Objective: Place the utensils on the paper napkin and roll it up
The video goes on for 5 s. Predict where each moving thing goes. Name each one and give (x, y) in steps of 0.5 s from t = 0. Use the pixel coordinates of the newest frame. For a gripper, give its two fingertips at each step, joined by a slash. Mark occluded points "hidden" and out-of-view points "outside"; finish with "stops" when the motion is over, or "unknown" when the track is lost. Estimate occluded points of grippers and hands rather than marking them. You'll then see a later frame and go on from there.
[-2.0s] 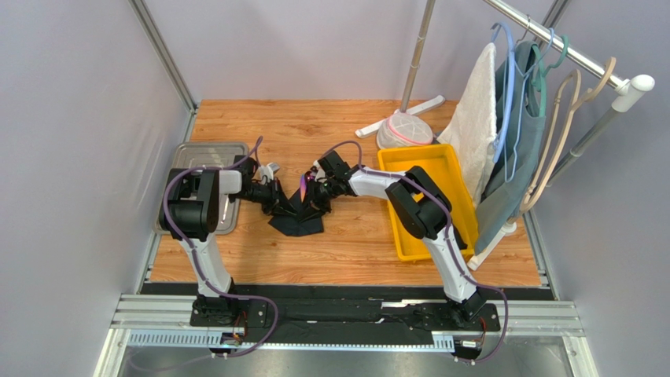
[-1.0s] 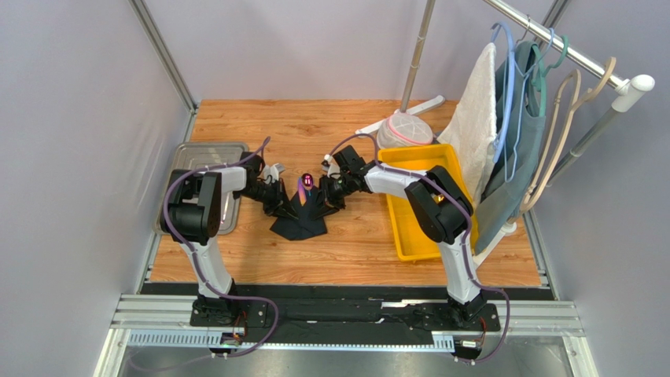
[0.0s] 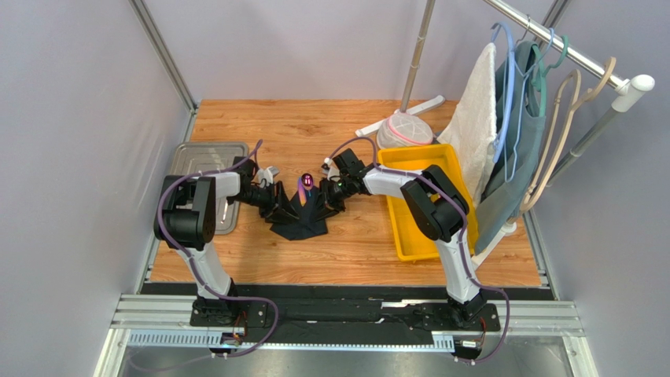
black paper napkin: (302, 218) (302, 218) (302, 218) (302, 218) (302, 218) (298, 218) (301, 215) (304, 212) (307, 209) (311, 208) (315, 207)
robot's left gripper: (292, 222)/(299, 217) (298, 219)/(300, 217) (296, 224)/(296, 224) (294, 223)/(294, 223) (293, 221)/(293, 221) (291, 221)/(291, 221) (291, 222)/(291, 222) (287, 215)/(294, 211) (306, 206)/(307, 206) (308, 215)/(308, 215) (308, 215)/(308, 215)
robot's right gripper: (311, 219)/(312, 220) (310, 219)/(311, 220) (310, 217)/(311, 218) (310, 216)/(312, 216) (310, 216)/(312, 217) (301, 211)/(303, 212) (298, 211)/(300, 211) (301, 212)/(302, 212) (311, 201)/(312, 201) (314, 200)/(316, 200) (318, 198)/(320, 198)

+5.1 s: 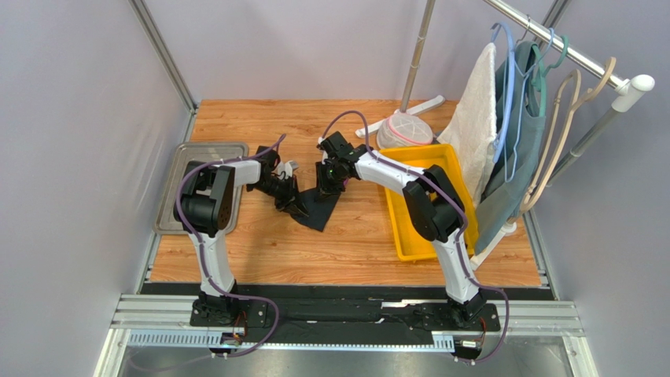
robot's left gripper: (308, 215)/(308, 215) (308, 214)/(308, 214) (313, 218)/(313, 218) (313, 219)/(313, 219) (313, 219)/(313, 219) (296, 204)/(308, 199) (269, 174)/(283, 165) (244, 134)/(266, 143) (307, 219)/(307, 219) (318, 219)/(318, 219) (317, 222)/(317, 222)
robot's right gripper: (316, 200)/(318, 200) (315, 208)/(317, 208) (315, 208)/(316, 208) (314, 206)/(317, 206) (315, 208)/(317, 208) (312, 214)/(312, 213) (316, 217)/(317, 217) stops

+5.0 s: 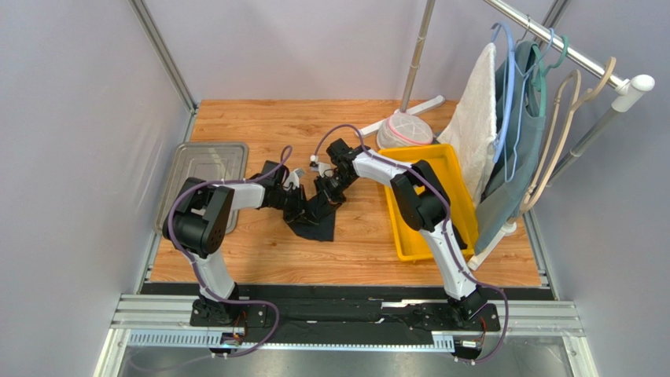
robot's left gripper: (317, 222)/(317, 222) (316, 221)/(316, 221) (315, 220)/(315, 220) (317, 217)/(317, 217) (318, 227)/(318, 227) (316, 227)/(316, 227) (311, 222)/(311, 222) (308, 224)/(308, 224) (279, 205)/(296, 199) (277, 210)/(293, 205) (282, 218)/(296, 213)
robot's right gripper: (318, 218)/(319, 218) (320, 195)/(323, 196) (318, 210)/(320, 210) (319, 209)/(320, 210) (317, 206)/(320, 206) (317, 207)/(320, 207) (317, 213)/(318, 213) stops

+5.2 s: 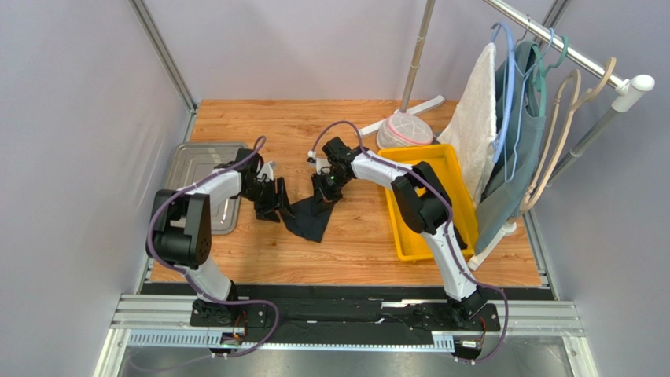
black paper napkin: (310, 217) (310, 227) (313, 235) (315, 237) (317, 238) (315, 238) (318, 238) (321, 237) (318, 229) (315, 219) (314, 216)
robot's left gripper: (280, 220)/(294, 215) (277, 225)/(290, 220) (281, 232)/(294, 228) (292, 235)/(305, 231) (303, 236)/(318, 229) (291, 247)/(307, 237) (300, 235)/(303, 233) (310, 235)/(310, 235) (312, 227)/(312, 227) (305, 216)/(305, 216) (305, 216)/(305, 216)
robot's right gripper: (315, 215)/(315, 215) (315, 225)/(316, 225) (319, 233)/(319, 233) (320, 236)/(320, 235) (320, 236)/(320, 236) (319, 236)/(320, 236) (319, 236)/(320, 236) (319, 235)/(319, 236) (317, 231)/(317, 231) (314, 216)/(314, 216) (320, 201)/(322, 201)

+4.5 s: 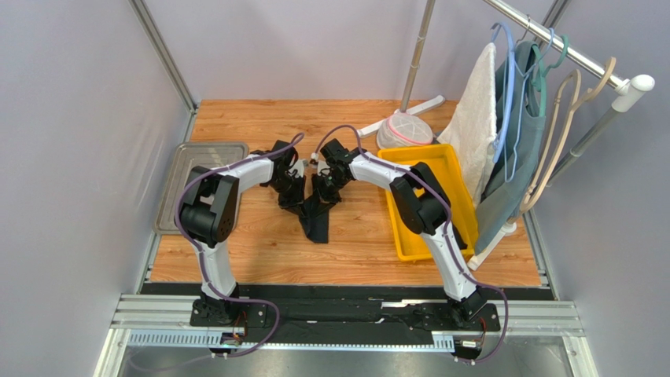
robot's left gripper: (305, 216)/(305, 216) (304, 216)/(304, 216) (303, 210)/(303, 210) (302, 210)/(302, 210) (308, 199)/(308, 199) (321, 210)/(321, 210) (329, 213)/(329, 213) (324, 221)/(324, 221) (324, 221)/(324, 221) (325, 220)/(325, 220) (332, 220)/(332, 220)
robot's right gripper: (313, 215)/(314, 215) (320, 201)/(322, 201) stops

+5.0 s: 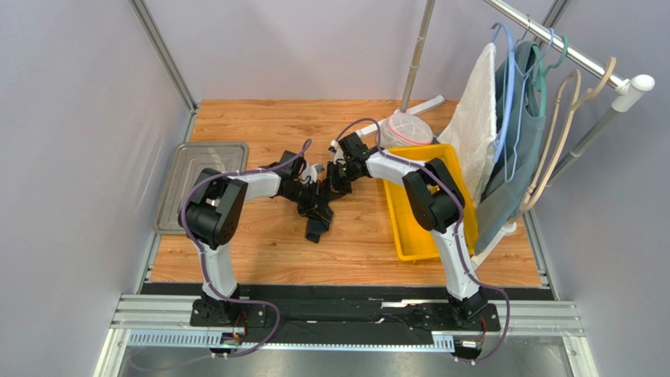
robot's left gripper: (332, 221)/(332, 221) (329, 227)/(329, 227) (329, 227)/(329, 227) (328, 228)/(328, 228) (327, 227)/(329, 226) (318, 214)/(321, 213) (312, 233)/(312, 233) (313, 232)/(313, 232) (316, 228)/(316, 228) (317, 219)/(319, 217) (322, 228)/(322, 228)
robot's right gripper: (321, 202)/(321, 202) (324, 203)/(324, 203) (323, 195)/(324, 195) (321, 203)/(321, 203) (322, 211)/(322, 211) (322, 211)/(322, 211) (322, 209)/(322, 209) (320, 197)/(324, 198) (316, 217)/(317, 217) stops

